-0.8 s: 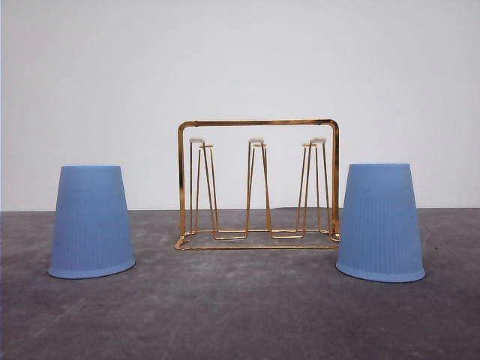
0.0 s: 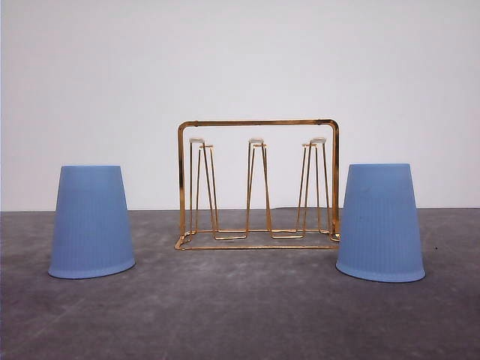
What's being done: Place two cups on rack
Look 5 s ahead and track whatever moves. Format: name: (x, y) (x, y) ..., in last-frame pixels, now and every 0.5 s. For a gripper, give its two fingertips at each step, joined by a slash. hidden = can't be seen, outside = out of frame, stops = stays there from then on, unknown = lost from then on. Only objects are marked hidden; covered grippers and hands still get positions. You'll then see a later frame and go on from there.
blue ribbed cup: (91, 223) (91, 223) (91, 223) (91, 223) (91, 223) (91, 223) (98, 214) (133, 169) (167, 124) (191, 150) (195, 178)
robot's left gripper: outside outside outside outside outside/(33, 73) (73, 134)/(118, 117) (90, 201)/(129, 195) (119, 155)/(141, 150) (172, 51)/(191, 42) (183, 153)/(220, 145) (180, 122)/(217, 110)
robot's right gripper: outside outside outside outside (461, 80)/outside (455, 76)/outside (455, 76)/outside (456, 76)/outside (456, 76)/outside (457, 78)/outside (415, 67)/(466, 96)

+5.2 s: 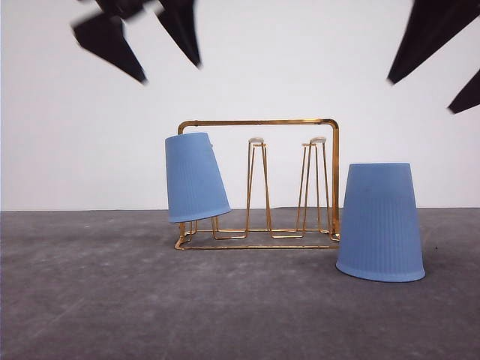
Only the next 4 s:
blue ribbed cup: (380, 224) (379, 210) (378, 195) (357, 114) (335, 116) (325, 175) stops
robot's left gripper: (155, 75)/(192, 61) (21, 91)/(66, 82) outside/(37, 102) outside/(43, 98) outside/(43, 98) outside/(46, 96) outside/(46, 96) outside/(35, 97) (4, 103)/(12, 101)
robot's right gripper: (383, 87)/(431, 110) (338, 171)/(385, 185) (345, 203)/(369, 210) (323, 42)/(344, 52) (303, 112)/(324, 117) (284, 158)/(322, 168) (324, 71)/(367, 86) (453, 22)/outside outside

